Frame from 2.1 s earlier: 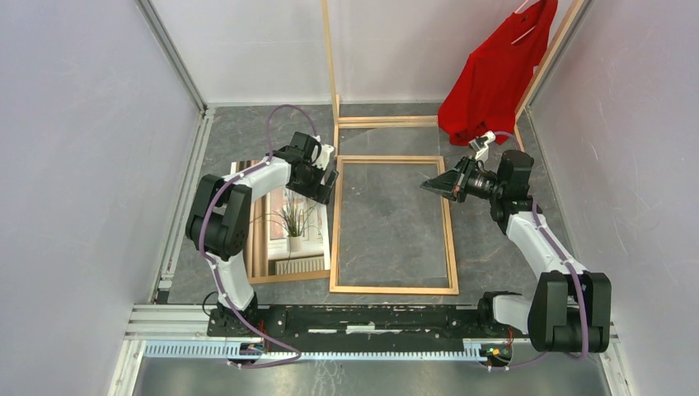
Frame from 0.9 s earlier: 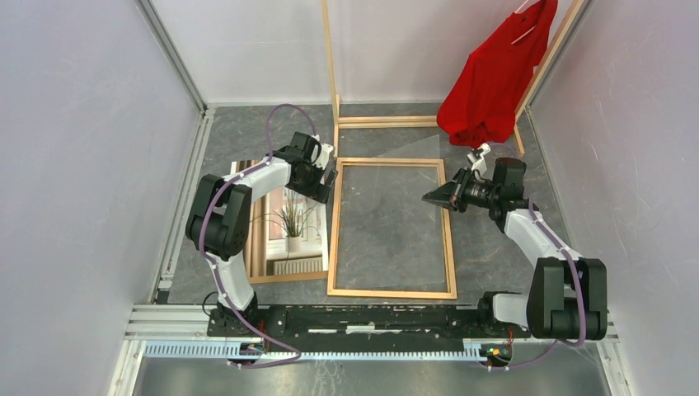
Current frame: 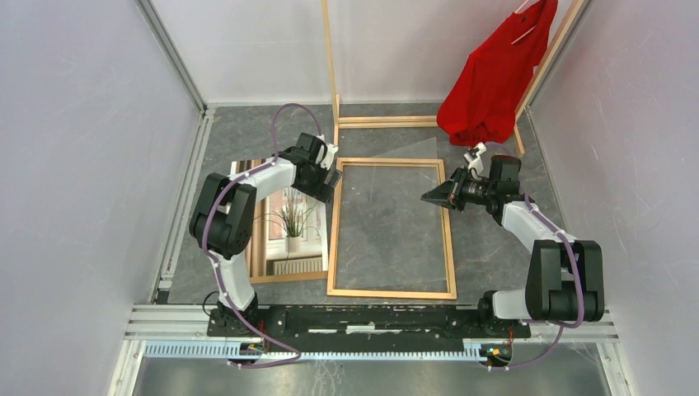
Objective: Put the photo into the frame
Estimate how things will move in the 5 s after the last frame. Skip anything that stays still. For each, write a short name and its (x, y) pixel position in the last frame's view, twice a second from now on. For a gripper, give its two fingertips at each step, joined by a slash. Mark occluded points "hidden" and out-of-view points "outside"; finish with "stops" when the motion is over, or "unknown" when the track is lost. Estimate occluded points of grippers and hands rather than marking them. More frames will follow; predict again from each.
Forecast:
clear plastic sheet: (389, 216) (387, 214) (386, 213) (384, 212) (382, 210) (386, 221) (386, 222) (386, 223) (387, 224) (386, 221) (396, 200)
robot's right gripper: (423, 197)/(423, 197) (420, 195)/(420, 195) (413, 190)/(413, 190) (416, 195)/(416, 195) (408, 190)/(408, 190) (417, 199)/(420, 202) (410, 199)/(423, 209) (414, 194)/(432, 201) (413, 203)/(432, 208) (416, 194)/(420, 195) (414, 190)/(414, 190)

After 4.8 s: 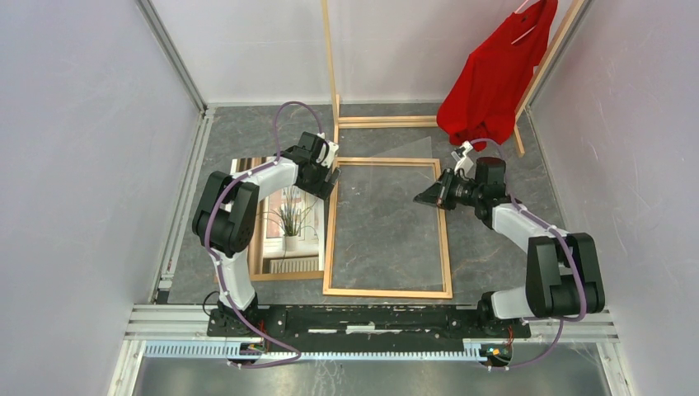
clear plastic sheet: (384, 214) (414, 176) (428, 138) (381, 208) (375, 229) (385, 221) stops
robot's left gripper: (306, 187)/(328, 197) (302, 184)/(323, 192) (291, 178)/(314, 185) (274, 176)/(298, 180) (269, 176)/(294, 180) (266, 176)/(290, 183) (270, 214)/(288, 235) (276, 220)/(290, 246) (276, 197)/(291, 222) (277, 186)/(293, 209) (282, 171)/(300, 193)
robot's right gripper: (414, 199)/(414, 199) (433, 148)/(433, 148) (441, 107)/(441, 107) (360, 193)/(360, 193) (320, 254)/(335, 225) (352, 198)/(374, 183) (384, 189)/(404, 183) (393, 210)/(410, 205) (397, 228)/(411, 228) (392, 217)/(401, 219) (399, 224)/(399, 224)

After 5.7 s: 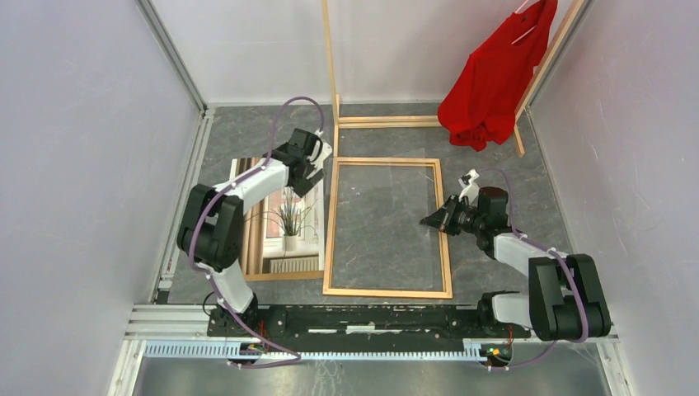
clear plastic sheet: (383, 221) (385, 222) (386, 224) (387, 225) (386, 225) (386, 225) (388, 225) (389, 225) (393, 225) (398, 225) (400, 225)
robot's left gripper: (277, 167)/(297, 187) (288, 173)/(307, 194) (292, 175)/(310, 196) (296, 176)/(313, 198) (301, 179)/(320, 200) (302, 179)/(320, 200) (302, 180)/(320, 200) (302, 179)/(320, 199) (311, 176)/(329, 196) (320, 171)/(339, 191) (210, 163)/(239, 171)
robot's right gripper: (421, 221)/(421, 221) (425, 217)/(425, 217) (431, 221)/(431, 221) (432, 221)/(432, 221) (430, 221)/(430, 221) (430, 220)/(430, 220) (421, 221)/(440, 225) (430, 216)/(456, 219) (426, 213)/(451, 216) (413, 201)/(437, 202) (319, 185)/(342, 180)

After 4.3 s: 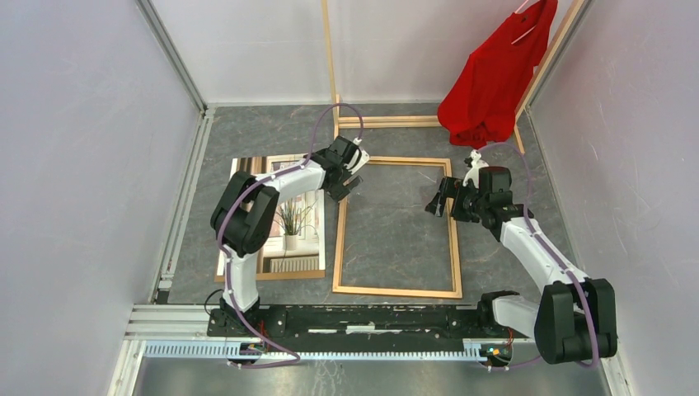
robot's left gripper: (318, 173)/(336, 193) (272, 146)/(296, 160) (186, 195)/(216, 201) (196, 195)/(224, 201) (201, 192)/(228, 199) stops
robot's right gripper: (427, 208)/(451, 212) (360, 187)/(383, 183) (311, 196)/(334, 193) (315, 200)/(336, 198) (309, 199)/(329, 198) (307, 203)/(328, 200) (303, 206)/(324, 200) (307, 201)/(325, 203) (305, 204)/(319, 210) (302, 199)/(314, 206) (301, 196)/(309, 204)

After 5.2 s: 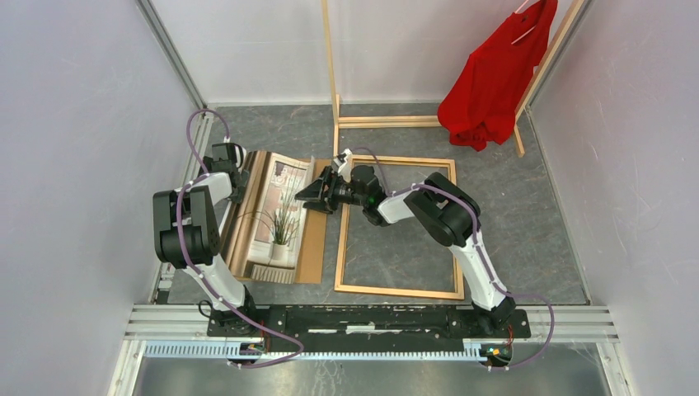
photo of a potted plant: (268, 213) (268, 215) (273, 219) (276, 221) (276, 221) (276, 220) (276, 218) (276, 217) (288, 206) (352, 166) (446, 133)
robot's right gripper: (296, 198)/(304, 205) (292, 199)/(299, 206) (305, 215)/(316, 219) (323, 199)/(342, 201) (320, 195)/(335, 198) (325, 193)/(329, 195) (319, 187)/(325, 188) (313, 183)/(321, 185) (320, 186)/(320, 186) (405, 120)/(405, 120) (429, 98)/(429, 98)

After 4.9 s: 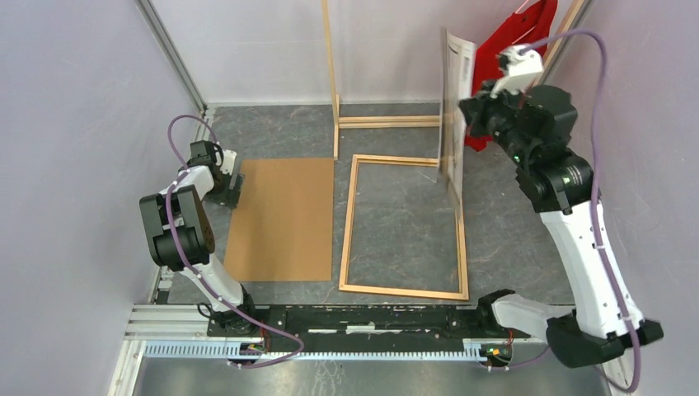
photo of a potted plant: (453, 120) (422, 185) (434, 213) (430, 226) (415, 234) (408, 230) stops
robot's right gripper: (460, 101)/(460, 101) (382, 166)/(382, 166) (384, 193)/(384, 193) (380, 203)/(380, 203) (376, 194)/(376, 194) (384, 173)/(384, 173) (390, 178)/(390, 178) (384, 181)/(384, 181) (381, 183)/(381, 183) (386, 185)/(386, 185) (364, 188)/(391, 190)

